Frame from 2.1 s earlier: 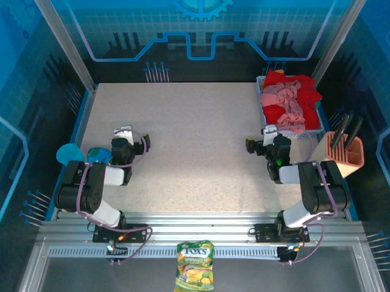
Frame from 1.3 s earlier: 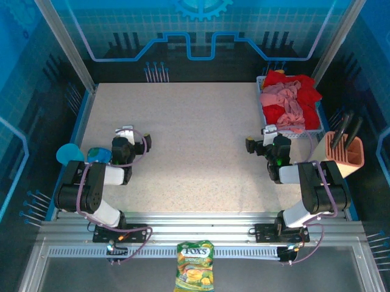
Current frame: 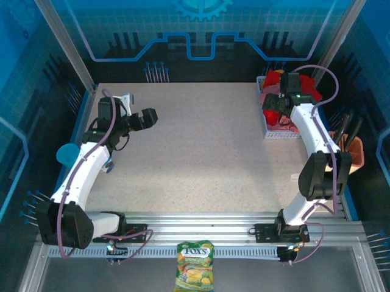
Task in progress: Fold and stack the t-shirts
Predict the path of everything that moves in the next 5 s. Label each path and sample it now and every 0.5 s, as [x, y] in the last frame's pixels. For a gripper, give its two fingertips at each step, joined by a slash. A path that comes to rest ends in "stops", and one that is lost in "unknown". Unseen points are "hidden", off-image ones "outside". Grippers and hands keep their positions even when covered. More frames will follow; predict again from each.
pink t-shirt: [285, 105] [285, 105] [285, 105] [272, 104] [245, 110] [231, 130] [229, 133] [213, 122] [179, 132] [169, 146] [180, 150]
robot's left gripper: [136, 119]/[154, 114] [144, 126]/[163, 123] [146, 127]/[165, 124] [145, 126]/[164, 124] [142, 128]/[161, 124] [144, 131]/[162, 126] [163, 159]/[179, 153] [150, 150]/[168, 143] [128, 141]/[146, 132] [133, 142]/[149, 132] [142, 170]/[157, 161]
robot's right gripper: [269, 105]/[288, 110] [282, 110]/[297, 115] [290, 114]/[294, 115] [283, 98]/[283, 98] [231, 91]/[232, 91] [210, 151]/[220, 147] [223, 154]/[244, 153] [211, 136]/[211, 136] [162, 105]/[163, 105] [226, 131]/[246, 132] [228, 154]/[246, 153]

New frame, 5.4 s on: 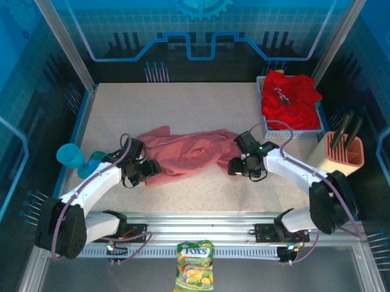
pink t-shirt: [188, 153] [188, 153] [191, 145] [195, 136] [191, 133] [185, 124] [189, 95] [192, 112] [195, 128] [198, 142] [198, 142]
robot's left gripper: [144, 179]/[158, 172] [154, 173]/[157, 171] [151, 143]/[151, 143] [129, 101]/[129, 101] [122, 99]/[123, 99] [127, 73]/[127, 73] [130, 64]/[130, 64] [139, 140]/[139, 140] [132, 153]/[144, 143] [131, 166]/[142, 158] [135, 177]/[144, 171]
robot's right gripper: [232, 172]/[248, 173] [230, 171]/[235, 172] [238, 146]/[239, 146] [248, 120]/[248, 120] [252, 113]/[253, 113] [241, 92]/[241, 92] [241, 77]/[242, 77] [243, 167]/[248, 169] [244, 165]/[262, 171] stops

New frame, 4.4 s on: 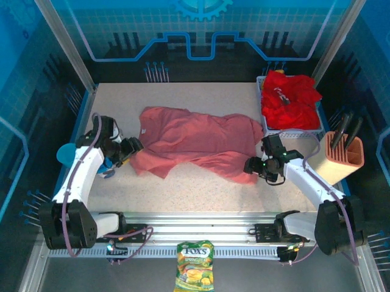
pink t-shirt: [198, 142] [198, 142] [198, 142] [198, 143] [197, 144] [197, 144] [197, 144] [197, 145] [198, 144] [199, 147] [197, 151]
robot's left gripper: [129, 159]/[141, 150] [136, 179]/[145, 173] [136, 172]/[141, 168] [131, 159]/[131, 159] [129, 164]/[129, 164] [129, 163]/[129, 163] [129, 163]/[130, 163] [130, 163]/[130, 163] [131, 157]/[131, 157] [137, 149]/[137, 149] [149, 172]/[153, 170]
robot's right gripper: [248, 170]/[262, 175] [245, 166]/[261, 173] [248, 167]/[263, 174] [253, 168]/[265, 174] [254, 161]/[263, 166] [253, 159]/[260, 163] [252, 158]/[259, 161] [252, 160]/[256, 162] [260, 151]/[260, 151] [266, 141]/[267, 141] [268, 150]/[268, 151]

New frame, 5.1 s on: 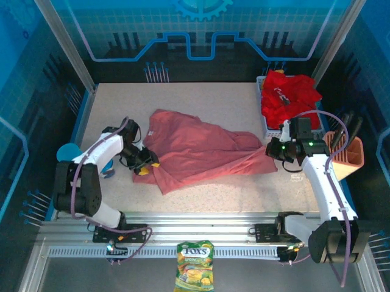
pink t-shirt: [197, 152] [197, 152] [197, 152] [197, 152] [197, 152] [197, 152] [197, 152] [198, 151] [201, 149] [199, 152] [188, 156]
robot's left gripper: [149, 172]/[157, 167] [142, 164]/[148, 160] [141, 166]/[144, 164] [141, 170]/[144, 168] [142, 168]/[145, 165] [143, 169]/[147, 165] [145, 168]/[146, 167] [142, 155]/[142, 155] [119, 122]/[119, 122] [108, 114]/[108, 113] [110, 116]/[110, 116]
robot's right gripper: [268, 150]/[268, 151] [267, 150]/[267, 150] [266, 152]/[267, 152] [267, 152]/[267, 152] [267, 152]/[267, 152] [267, 152]/[268, 152] [267, 152]/[268, 152] [268, 151]/[269, 151] [274, 137]/[275, 138] [273, 131]/[274, 131] [261, 161]/[261, 161]

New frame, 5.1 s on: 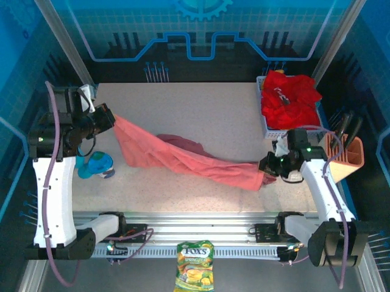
pink t-shirt: [186, 156] [184, 159] [183, 161] [182, 163] [182, 163] [182, 162] [194, 147] [186, 113] [181, 91] [190, 89] [187, 136]
robot's left gripper: [111, 116]/[111, 116] [112, 117]/[112, 117] [114, 118]/[114, 118] [114, 118]/[115, 118] [115, 119]/[115, 119] [115, 119]/[115, 119] [107, 105]/[107, 105] [103, 31]/[104, 31] outside [117, 58]/[117, 58] [113, 142]/[113, 142]
robot's right gripper: [259, 168]/[260, 169] [249, 172]/[260, 178] [243, 195]/[249, 197] [240, 196]/[245, 198] [239, 197]/[243, 198] [241, 192]/[242, 192] [259, 131]/[259, 131] [243, 48]/[244, 48] outside [259, 86]/[259, 86] [259, 163]/[259, 163]

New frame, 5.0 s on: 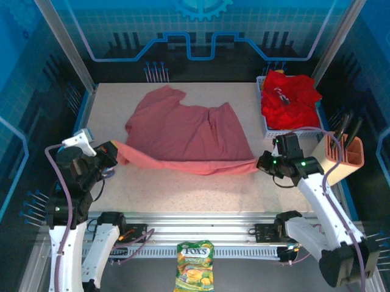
pink t-shirt: [187, 136] [190, 150] stops
robot's left gripper: [113, 143]/[113, 143] [119, 168]/[120, 168] [114, 176]/[130, 164] [120, 152]/[135, 143] [130, 119]/[144, 111] [137, 108]/[149, 101] [135, 105]/[148, 99] [134, 105]/[147, 99] [131, 104]/[144, 97] [135, 98]/[147, 93] [134, 107]/[146, 104]
robot's right gripper: [259, 164]/[260, 164] [266, 183]/[267, 183] [260, 174]/[280, 186] [251, 161]/[271, 169] [236, 122]/[252, 123] [227, 104]/[236, 105] [231, 108]/[238, 109] [233, 111]/[234, 111] [245, 107]/[246, 107] [246, 108]/[246, 108] [242, 110]/[242, 110]

